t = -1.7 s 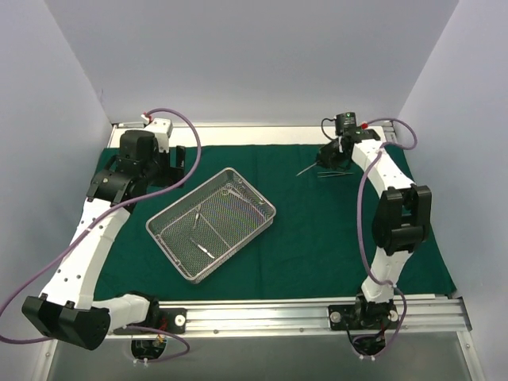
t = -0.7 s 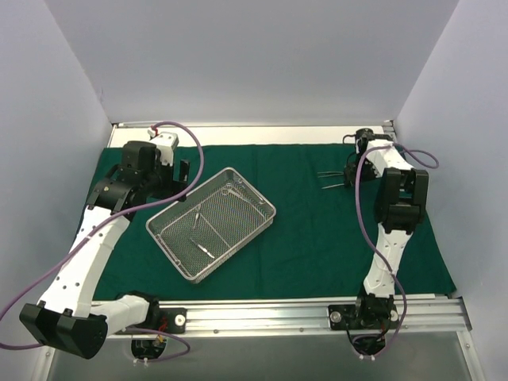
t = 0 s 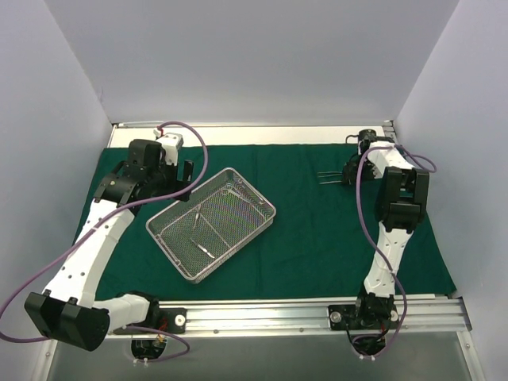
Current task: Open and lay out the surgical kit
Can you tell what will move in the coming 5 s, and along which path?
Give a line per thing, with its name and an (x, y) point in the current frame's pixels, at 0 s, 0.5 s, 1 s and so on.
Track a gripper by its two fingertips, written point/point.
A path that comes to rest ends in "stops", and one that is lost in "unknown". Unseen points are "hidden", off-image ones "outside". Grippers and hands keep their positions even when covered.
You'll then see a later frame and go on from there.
short steel tweezers: (196, 217) (196, 217) (196, 217) (196, 217) (196, 217) (196, 217) hidden hidden (207, 178) (218, 172) (230, 166)
left gripper: (170, 199)/(187, 200) (173, 200)/(190, 201) (175, 201)/(192, 202) (177, 203)/(193, 205) (183, 212)/(197, 212) (188, 221)/(200, 220) (191, 219)/(200, 219) (194, 210)/(200, 209) (202, 196)/(206, 196) (214, 189)/(218, 188) (226, 182)/(230, 181)
right gripper: (343, 179)/(344, 183) (342, 179)/(344, 186) (342, 172)/(347, 183) (342, 160)/(353, 178) (342, 165)/(357, 184) (344, 169)/(359, 188) (337, 166)/(352, 183) (327, 161)/(342, 176) (309, 153)/(323, 166) (283, 151)/(295, 161) (256, 148)/(266, 156)

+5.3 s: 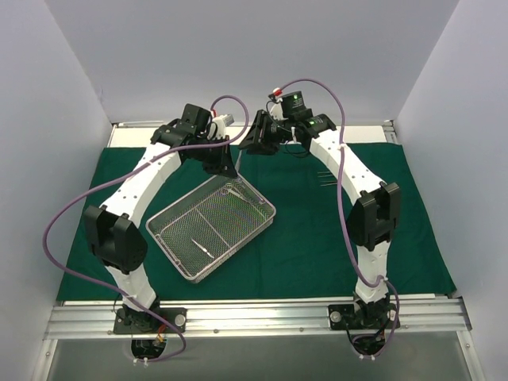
short steel tweezers: (238, 163) (237, 163) (245, 163) (291, 168) (330, 175) (340, 184) (339, 191) stops
left gripper: (234, 177)/(237, 176) (234, 173)/(237, 172) (231, 174)/(235, 173) (210, 178)/(221, 177) (198, 183)/(210, 182) (189, 183)/(201, 182) (187, 182)/(199, 181) (187, 182)/(199, 180) (184, 184)/(198, 182) (177, 198)/(195, 193) (176, 221)/(193, 214)
right gripper: (239, 147)/(248, 153) (237, 150)/(243, 156) (245, 154)/(248, 157) (296, 161)/(298, 164) (338, 171)/(339, 174) (348, 181)/(349, 184) (347, 188)/(348, 191) (348, 189)/(348, 193) (347, 191)/(348, 196) (345, 183)/(349, 194) (342, 166)/(350, 183)

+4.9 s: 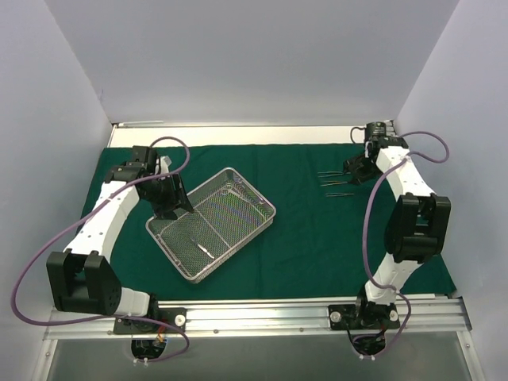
short steel tweezers: (202, 248) (202, 248) (202, 248) (202, 248) (202, 248) (202, 248) (201, 197) (219, 162) (224, 158) (222, 162) (233, 166)
left gripper: (175, 219)/(193, 211) (183, 236)/(195, 228) (188, 240)/(198, 233) (189, 243)/(197, 236) (190, 245)/(196, 239) (190, 243)/(194, 240) (191, 191)/(193, 189) (212, 154)/(215, 151) (218, 149)/(220, 146) (215, 154)/(217, 151) (212, 159)/(215, 155)
right gripper: (344, 167)/(352, 183) (329, 165)/(341, 182) (329, 164)/(341, 181) (329, 165)/(341, 182) (330, 166)/(341, 182) (330, 167)/(341, 183) (317, 151)/(327, 164) (268, 135)/(277, 144) (241, 152)/(251, 156) (227, 169)/(239, 172) (232, 171)/(241, 174)

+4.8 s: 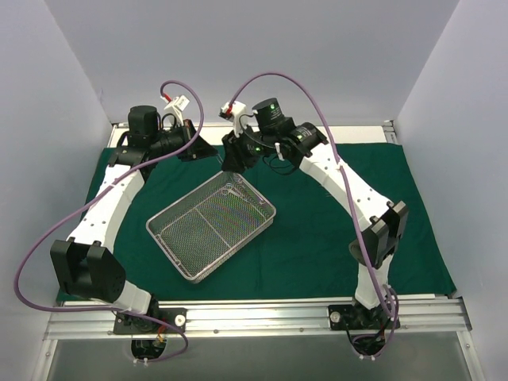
short steel tweezers: (222, 163) (253, 171) (283, 180) (314, 189) (337, 189) hidden (343, 204) stops
left gripper: (215, 155)/(217, 152) (205, 166)/(210, 161) (195, 178)/(203, 171) (184, 190)/(195, 180) (185, 206)/(196, 193) (184, 214)/(195, 201) (186, 214)/(196, 203) (187, 213)/(197, 203) (188, 213)/(199, 204) (188, 212)/(200, 205) (189, 212)/(202, 207)
right gripper: (221, 168)/(231, 171) (251, 175)/(259, 178) (281, 182)/(287, 184) (311, 189)/(315, 190) (335, 193)/(338, 195) (336, 204)/(339, 207) (340, 204)/(342, 208) (342, 202)/(343, 209) (340, 198)/(344, 206) (337, 194)/(345, 201) (334, 189)/(346, 196)

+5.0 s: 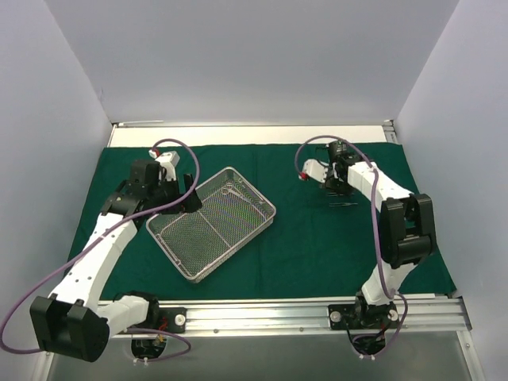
left gripper: (189, 212)/(202, 207) (186, 224)/(206, 222) (184, 237)/(211, 238) (187, 250)/(212, 252) (190, 259)/(214, 258) (196, 263)/(213, 261) (201, 263)/(209, 262) (204, 249)/(209, 249) (194, 253)/(210, 253) (192, 259)/(211, 260) (202, 261)/(209, 261)
right gripper: (333, 189)/(346, 195) (303, 186)/(319, 186) (279, 183)/(296, 179) (291, 191)/(310, 185) (299, 197)/(318, 192) (298, 204)/(317, 198) (300, 208)/(319, 201) (296, 205)/(315, 198) (291, 200)/(310, 194) stops

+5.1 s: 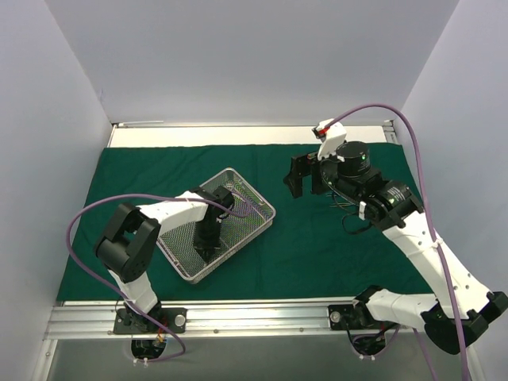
steel scalpel handle: (209, 260) (209, 220) (236, 184) (255, 166) (258, 167) (259, 168) (260, 169) (262, 170) (283, 176) (322, 194) (343, 199)
left gripper: (206, 261)/(209, 261) (208, 221)/(211, 221) (235, 185)/(238, 183) (254, 163)/(255, 161) (257, 165)/(259, 163) (258, 165)/(260, 163) (258, 167)/(261, 163) (259, 169)/(262, 163) (223, 180)/(232, 174) (205, 207)/(216, 202) (201, 215)/(213, 209)
right gripper: (295, 198)/(314, 194) (293, 181)/(311, 179) (265, 170)/(284, 175) (260, 176)/(272, 179) (260, 176)/(269, 179) (258, 175)/(264, 178) (259, 174)/(263, 177) (259, 174)/(262, 177) (284, 180)/(287, 182) (323, 195)/(326, 197) (343, 198)/(346, 201)

